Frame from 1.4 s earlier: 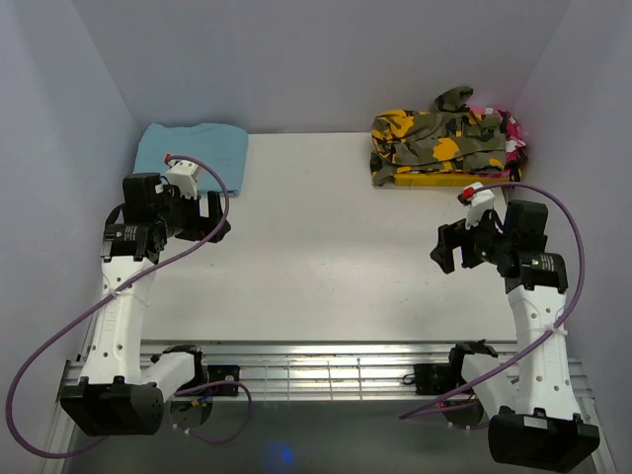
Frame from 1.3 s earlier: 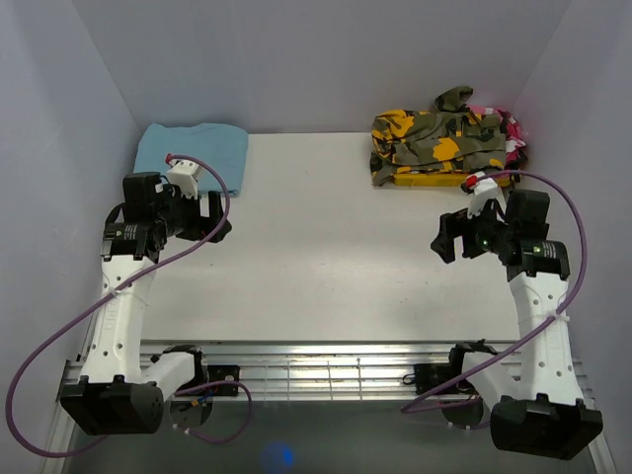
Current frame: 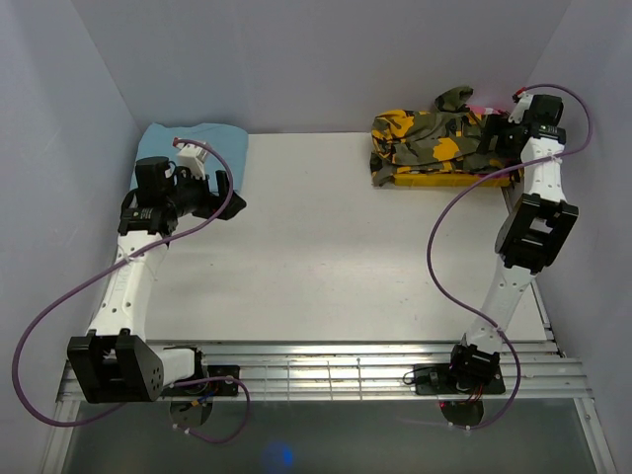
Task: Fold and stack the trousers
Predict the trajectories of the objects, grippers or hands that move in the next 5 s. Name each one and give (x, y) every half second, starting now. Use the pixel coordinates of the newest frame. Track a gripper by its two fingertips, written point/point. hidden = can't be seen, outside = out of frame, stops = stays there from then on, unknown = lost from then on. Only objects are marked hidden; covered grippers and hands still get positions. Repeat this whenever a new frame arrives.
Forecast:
orange and green camouflage trousers: (436, 141) (435, 141) (433, 140) (425, 161) (413, 200) (379, 243) (367, 256) stops
robot's left gripper: (219, 198)/(245, 202) (222, 200)/(247, 204) (224, 203)/(249, 206) (222, 191)/(248, 195) (220, 179)/(246, 192) (265, 200)/(280, 215) (274, 231)/(288, 248) (261, 246)/(279, 256) (263, 267)/(280, 266) (282, 257)/(282, 257) (283, 259)/(283, 259)
robot's right gripper: (479, 151)/(507, 156) (468, 150)/(492, 155) (470, 150)/(471, 151) (461, 92)/(462, 92) (446, 86)/(447, 86) (349, 247)/(357, 231) (375, 261)/(391, 234) (361, 271)/(375, 251) (356, 276)/(356, 275) (358, 273)/(368, 246) (352, 258)/(357, 236)

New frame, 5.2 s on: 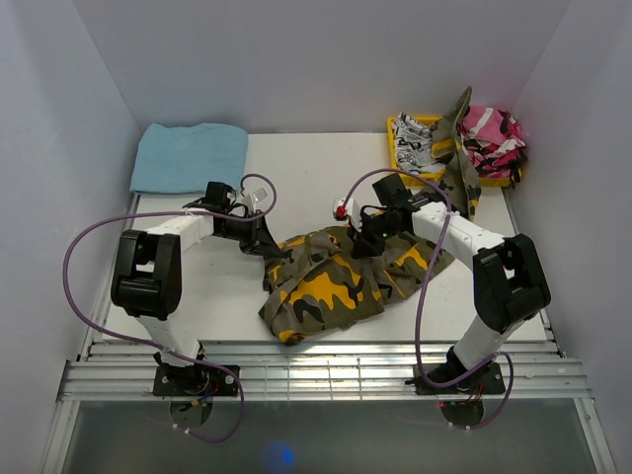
orange and green camouflage trousers: (367, 256) (367, 257) (365, 255) (353, 239) (341, 224) (330, 209) (328, 209) (325, 217) (315, 215) (298, 190) (271, 166)
robot's left gripper: (280, 254)/(282, 253) (257, 279)/(271, 267) (274, 263)/(281, 255) (284, 230)/(284, 230) (303, 150)/(303, 150) (325, 132)/(325, 132) (326, 143)/(326, 143) (322, 157)/(322, 157) (296, 151)/(295, 152) (129, 129)/(134, 123) (217, 205)/(227, 218)
robot's right gripper: (352, 256)/(352, 255) (356, 256)/(356, 255) (355, 257)/(355, 256) (359, 280)/(359, 262) (349, 209)/(363, 174) (317, 190)/(331, 156) (315, 179)/(330, 141) (311, 164)/(321, 122) (287, 171)/(287, 170) (262, 102)/(263, 101) (190, 83)/(190, 82)

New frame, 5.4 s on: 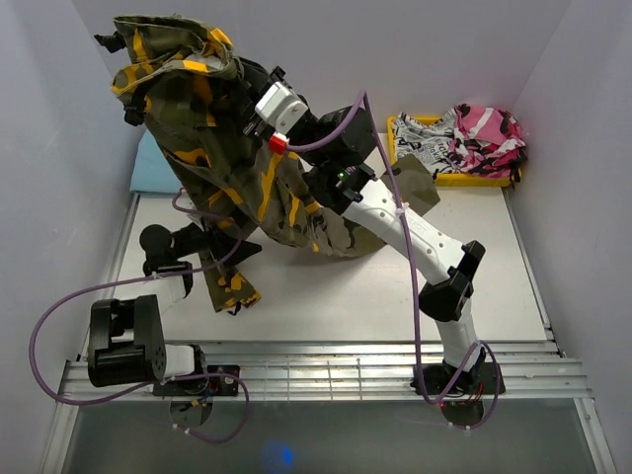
orange and green camouflage trousers: (247, 155) (233, 156) (181, 141) (192, 160) (318, 255) (363, 271) (367, 271) (356, 272) (324, 275) stops
robot's left gripper: (256, 223)/(262, 246) (307, 227)/(311, 250) (322, 188)/(322, 188) (68, 148)/(68, 148) (167, 193)/(167, 193) (216, 213)/(225, 231) (216, 212)/(234, 225) (213, 226)/(223, 239) (181, 259)/(181, 259) (176, 199)/(176, 199) (170, 202)/(187, 212)
robot's right gripper: (205, 42)/(206, 41) (211, 31)/(212, 30) (227, 18)/(228, 17) (225, 57)/(226, 57) (363, 123)/(364, 122) (445, 242)/(467, 230) (460, 236)/(484, 206) (454, 260)/(462, 230) (435, 225)/(435, 225) (437, 238)/(438, 223) (449, 229)/(452, 200)

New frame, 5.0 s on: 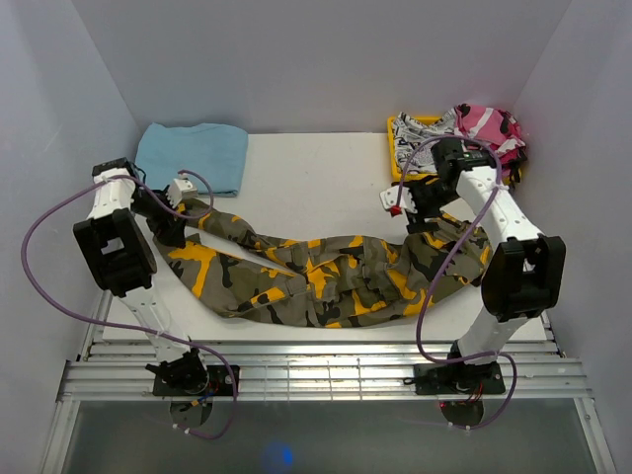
orange and green camouflage trousers: (326, 273) (325, 271) (322, 268) (326, 252) (340, 266) (346, 274) (346, 274) (346, 274) (345, 274) (336, 274) (336, 276)
robot's left gripper: (176, 227)/(185, 246) (188, 247)/(194, 265) (195, 253)/(195, 253) (168, 254)/(168, 254) (161, 256)/(174, 262) (173, 242)/(189, 252) (143, 237)/(162, 252) (146, 229)/(155, 249) (159, 247)/(159, 247) (131, 237)/(131, 237) (122, 256)/(122, 256)
robot's right gripper: (410, 232)/(400, 205) (415, 260)/(398, 240) (400, 225)/(400, 225) (454, 248)/(454, 247) (461, 265)/(457, 229) (453, 261)/(462, 233) (462, 281)/(474, 259) (465, 276)/(477, 253) (465, 274)/(476, 251) (465, 268)/(476, 244) (466, 266)/(476, 240)

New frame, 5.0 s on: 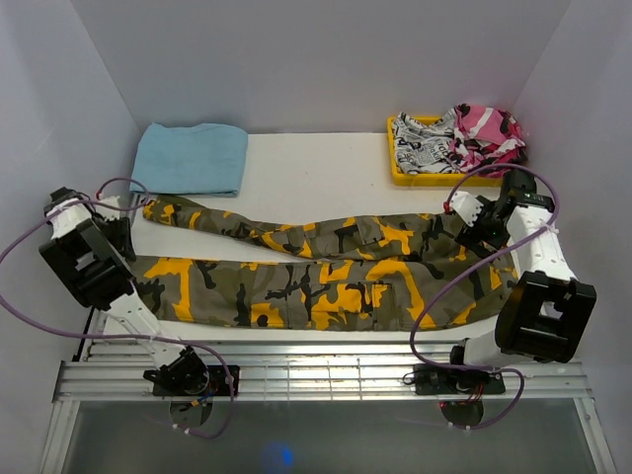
robot's left gripper: (120, 260)/(136, 258) (154, 279)/(163, 279) (142, 275)/(162, 277) (157, 206)/(173, 221) (158, 213)/(163, 223) (149, 224)/(149, 224) (150, 208)/(153, 210) (144, 201)/(160, 211) (153, 221)/(167, 225) (157, 214)/(176, 214) (163, 214)/(171, 214)
robot's right gripper: (479, 256)/(493, 231) (476, 277)/(486, 265) (488, 273)/(503, 248) (449, 218)/(457, 190) (444, 239)/(450, 215) (450, 232)/(457, 209) (456, 232)/(464, 209) stops

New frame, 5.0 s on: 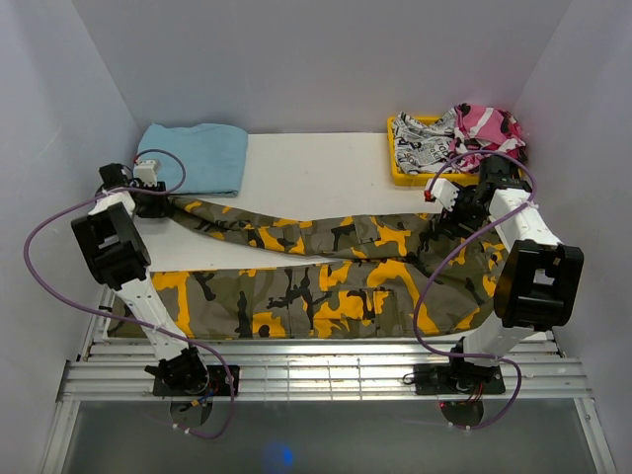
orange and green camouflage trousers: (334, 278) (331, 277) (320, 276) (318, 276) (318, 276) (322, 276) (342, 279) stops
robot's left gripper: (162, 213)/(173, 213) (155, 234)/(155, 234) (120, 196)/(120, 196) (156, 189)/(157, 190) (147, 190)/(171, 192) (121, 186)/(148, 182) (119, 205)/(142, 203) (150, 200)/(168, 203) (147, 173)/(161, 192) (171, 168)/(176, 187) (171, 178)/(174, 197)
robot's right gripper: (455, 234)/(463, 212) (462, 243)/(470, 222) (470, 235)/(480, 214) (466, 222)/(480, 198) (449, 223)/(468, 206) (454, 218)/(454, 218) (516, 239)/(516, 239) (513, 244)/(513, 244) (516, 240)/(516, 240) stops

